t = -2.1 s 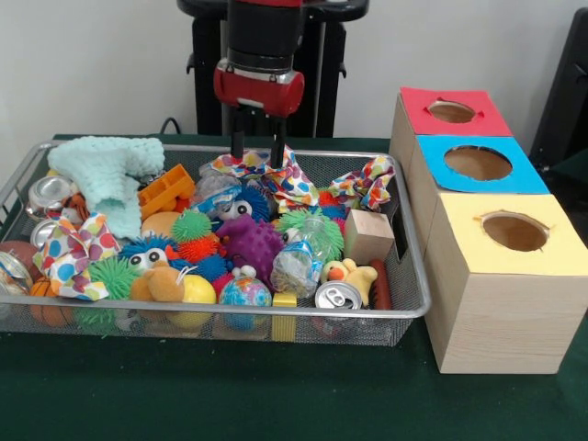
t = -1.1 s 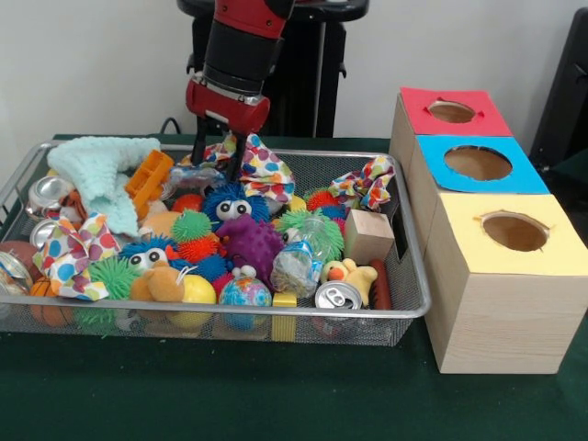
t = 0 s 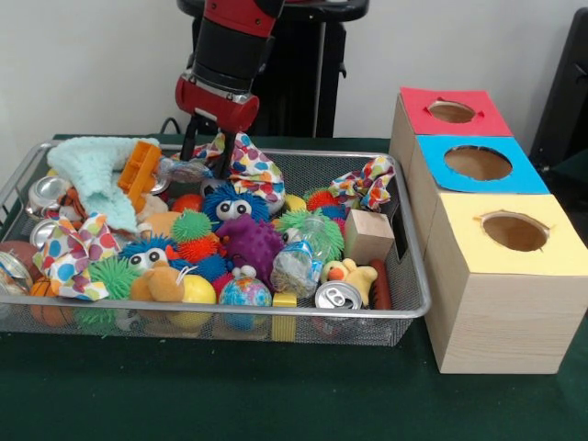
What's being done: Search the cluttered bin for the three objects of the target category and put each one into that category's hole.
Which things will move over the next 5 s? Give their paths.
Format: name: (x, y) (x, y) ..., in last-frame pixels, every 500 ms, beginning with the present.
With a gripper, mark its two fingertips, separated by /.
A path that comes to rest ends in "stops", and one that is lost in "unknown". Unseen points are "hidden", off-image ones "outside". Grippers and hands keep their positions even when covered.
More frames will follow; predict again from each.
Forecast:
crushed clear plastic bottle: (184, 171) (181, 186) (185, 198) (187, 198) (187, 197) (188, 192) (184, 192) (184, 195) stops
orange toy block: (140, 174) (145, 177) (152, 183) (153, 183) (153, 183) (152, 182) (151, 182) (150, 182) (141, 176) (142, 176) (156, 182)
gripper: (211, 173)/(186, 161) (202, 175)/(178, 164) (201, 185)/(177, 176) (219, 192)/(195, 185) (222, 202)/(199, 193) (228, 206)/(208, 193) (208, 194)/(191, 178) (181, 178)/(168, 160) (166, 185)/(154, 168) (160, 183)/(148, 167) (177, 171)/(162, 155)

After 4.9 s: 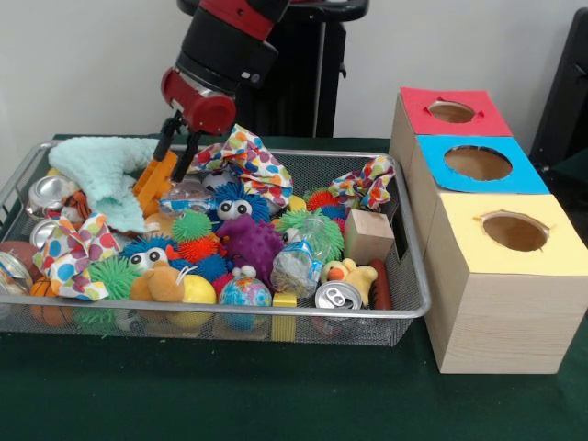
crushed clear plastic bottle: (186, 197) (186, 196) (187, 197) (187, 197) (187, 197) (187, 197) (187, 196) (188, 196) (195, 193) (209, 187) (215, 186)
gripper: (168, 174)/(154, 158) (188, 166)/(173, 150) (172, 180)/(158, 162) (157, 203)/(143, 184) (156, 211)/(141, 192) (157, 213)/(144, 194) (159, 215)/(145, 196) (172, 229)/(159, 210) (174, 231)/(162, 212) (201, 215)/(188, 196) (199, 215)/(186, 195)

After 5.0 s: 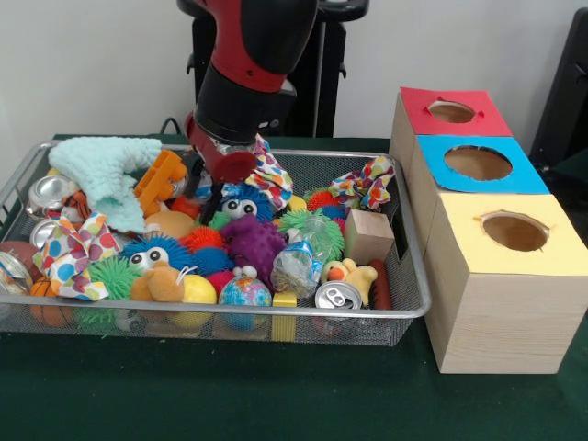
crushed clear plastic bottle: (215, 186) (213, 186) (212, 186) (212, 186) (213, 185) (212, 184) (211, 185) (214, 180) (213, 170) (213, 166) (215, 166)
gripper: (199, 215)/(186, 195) (189, 209)/(177, 189) (192, 203)/(179, 182) (192, 203)/(179, 183) (195, 205)/(182, 185) (205, 208)/(192, 188) (216, 209)/(202, 189) (228, 209)/(214, 188) (221, 199)/(207, 178) (222, 185)/(210, 164) (215, 172)/(204, 150)

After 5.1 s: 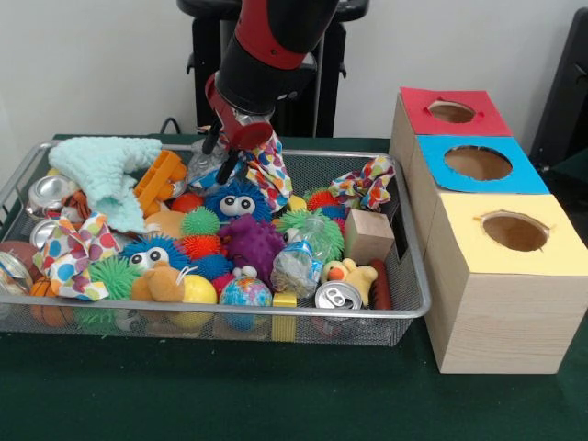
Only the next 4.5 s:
crushed clear plastic bottle: (215, 165) (215, 165) (214, 166) (202, 175) (208, 174) (219, 171) (229, 165) (232, 164) (224, 166) (212, 167)
crumpled polka-dot paper: (258, 164) (258, 164) (258, 164) (259, 164) (263, 165) (268, 166) (274, 166) (275, 166) (269, 166) (259, 165)
gripper: (215, 172)/(204, 150) (215, 172)/(203, 150) (208, 181)/(198, 160) (187, 198)/(179, 178) (195, 198)/(187, 177) (217, 188)/(209, 168) (227, 168)/(227, 168) (239, 166)/(239, 166) (224, 175)/(224, 175) (210, 172)/(210, 172)

